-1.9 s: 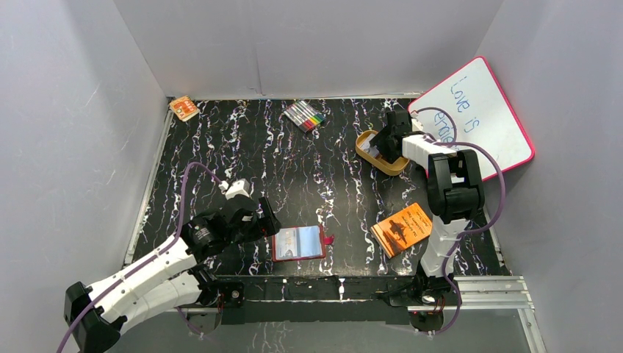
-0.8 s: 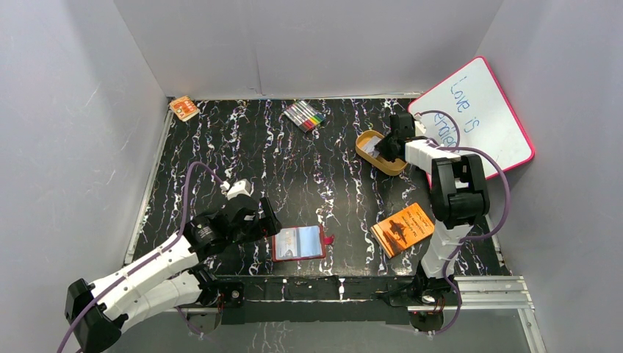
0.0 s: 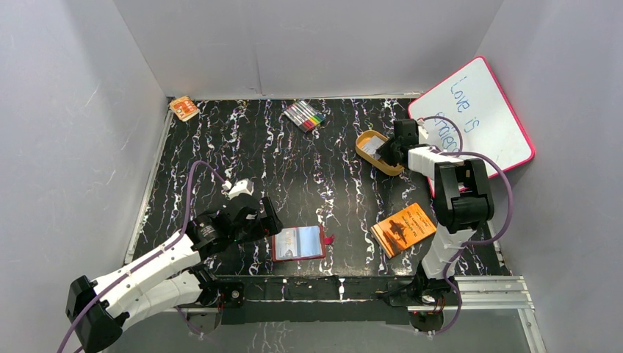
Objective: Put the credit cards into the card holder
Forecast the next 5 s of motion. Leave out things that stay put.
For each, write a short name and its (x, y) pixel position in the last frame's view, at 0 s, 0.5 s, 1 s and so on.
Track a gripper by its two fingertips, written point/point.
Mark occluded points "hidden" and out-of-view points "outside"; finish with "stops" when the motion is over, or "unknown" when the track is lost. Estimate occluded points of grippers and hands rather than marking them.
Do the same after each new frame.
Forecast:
pale credit card: (374, 146) (374, 146) (375, 146) (375, 146) (376, 146) (384, 138) (366, 132) (351, 142) (329, 179) (318, 224) (326, 242)
robot's left gripper: (257, 232)/(282, 225) (258, 232)/(282, 225) (258, 232)/(283, 225) (259, 233)/(283, 226) (259, 233)/(283, 226) (257, 224)/(282, 218) (263, 197)/(287, 189) (269, 186)/(291, 176) (265, 202)/(287, 192) (273, 233)/(294, 226) (285, 231)/(306, 226)
robot's right gripper: (379, 152)/(382, 156) (378, 153)/(382, 158) (382, 153)/(383, 154) (383, 151)/(383, 151) (384, 151)/(384, 151) (388, 133)/(388, 133) (363, 132)/(363, 132) (357, 152)/(357, 152) (328, 175)/(328, 175) (328, 241)/(328, 241) (331, 243)/(331, 243)

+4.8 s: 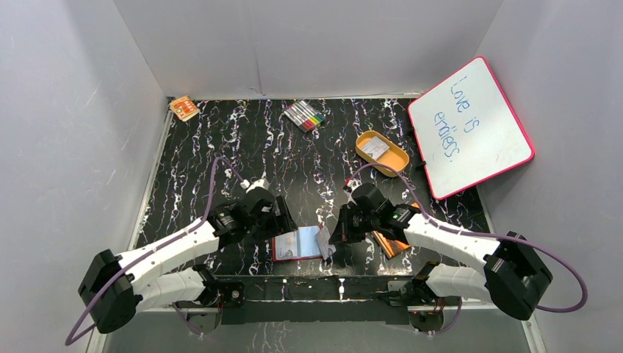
robot's left gripper: (275, 234)/(296, 227) (288, 230)/(309, 225) (288, 234)/(307, 230) (295, 231)/(307, 230) (292, 231)/(306, 229) (296, 223)/(313, 222) (292, 232)/(307, 234) (296, 232)/(301, 232) stops

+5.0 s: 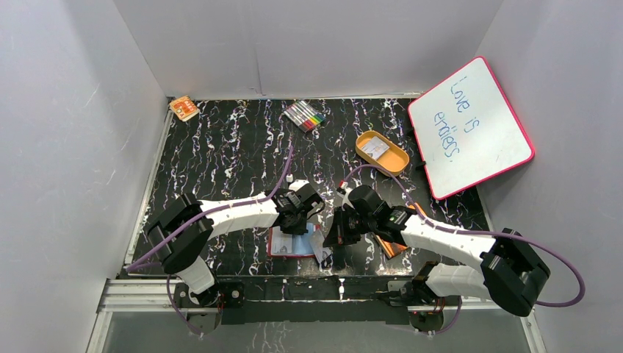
pale credit card: (320, 246) (317, 247) (315, 248) (313, 248) (311, 249) (310, 249) (303, 248) (299, 248) stops
robot's left gripper: (296, 232)/(299, 232) (297, 232)/(299, 232) (292, 232)/(301, 232) (289, 228)/(306, 229) (282, 214)/(306, 214) (257, 239)/(276, 237) (257, 243)/(269, 241) (263, 233)/(283, 230) (273, 230)/(288, 229) (256, 234)/(268, 231) (254, 242)/(264, 239)
robot's right gripper: (324, 244)/(324, 244) (321, 245)/(321, 245) (317, 246)/(317, 246) (314, 247)/(314, 247) (314, 246)/(314, 246) (312, 247)/(312, 247) (307, 246)/(307, 246) (304, 245)/(304, 245) stops

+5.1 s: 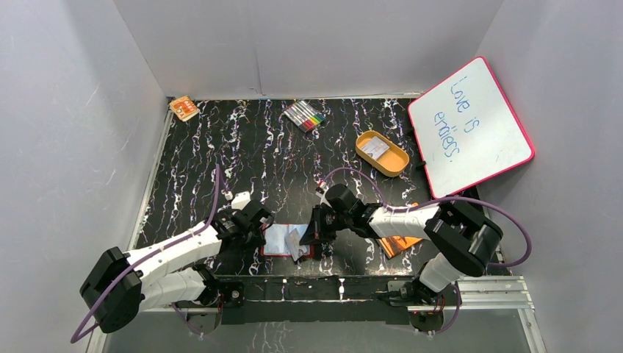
red card holder: (288, 240) (288, 240) (290, 238) (293, 235) (294, 234) (294, 234) (294, 234) (295, 232) (296, 231) stops
pale credit card: (295, 245) (294, 244) (295, 241) (296, 238) (298, 236) stops
robot's left gripper: (253, 242)/(261, 240) (252, 244)/(258, 242) (259, 241)/(264, 239) (262, 240)/(265, 239) (262, 240)/(265, 239) (263, 240)/(266, 239) (264, 240)/(266, 239) (266, 240)/(268, 239) (267, 240)/(269, 239) (269, 238)/(272, 238) (272, 237)/(274, 237)

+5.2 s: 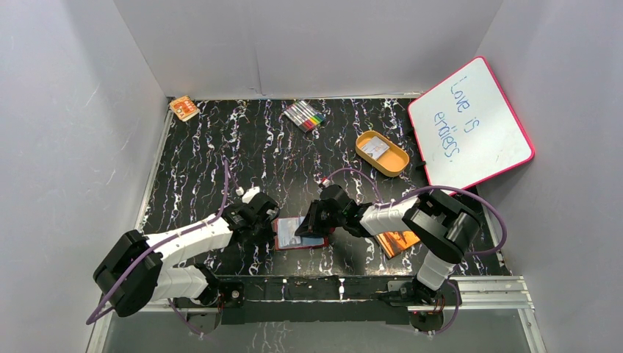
robot's left gripper: (272, 237)/(274, 237) (273, 237)/(275, 236) (275, 236)/(276, 236) (259, 239)/(273, 234) (250, 229)/(275, 220) (248, 234)/(273, 224) stops
robot's right gripper: (296, 233)/(297, 234) (294, 233)/(299, 236) (293, 234)/(299, 235) (300, 217)/(315, 220) (374, 144)/(390, 156) (382, 149)/(393, 163) (379, 148)/(387, 159) (380, 150)/(384, 156) stops

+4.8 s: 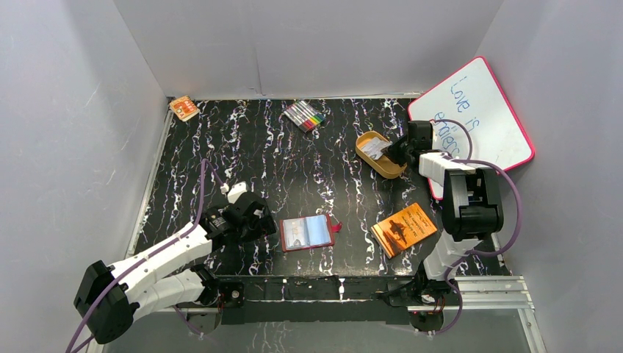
pale credit card: (376, 148) (376, 148) (375, 148) (374, 148) (374, 148) (374, 148) (374, 148) (374, 148) (371, 149) (355, 156) (339, 162)
robot's right gripper: (384, 151)/(384, 152) (385, 151)/(385, 151) (382, 150)/(382, 150) (377, 149)/(384, 160) (378, 150)/(384, 159) (379, 153)/(383, 159) (382, 155)/(383, 156) (384, 151)/(384, 151) (388, 141)/(388, 141) (373, 129)/(373, 129) (352, 142)/(352, 142)

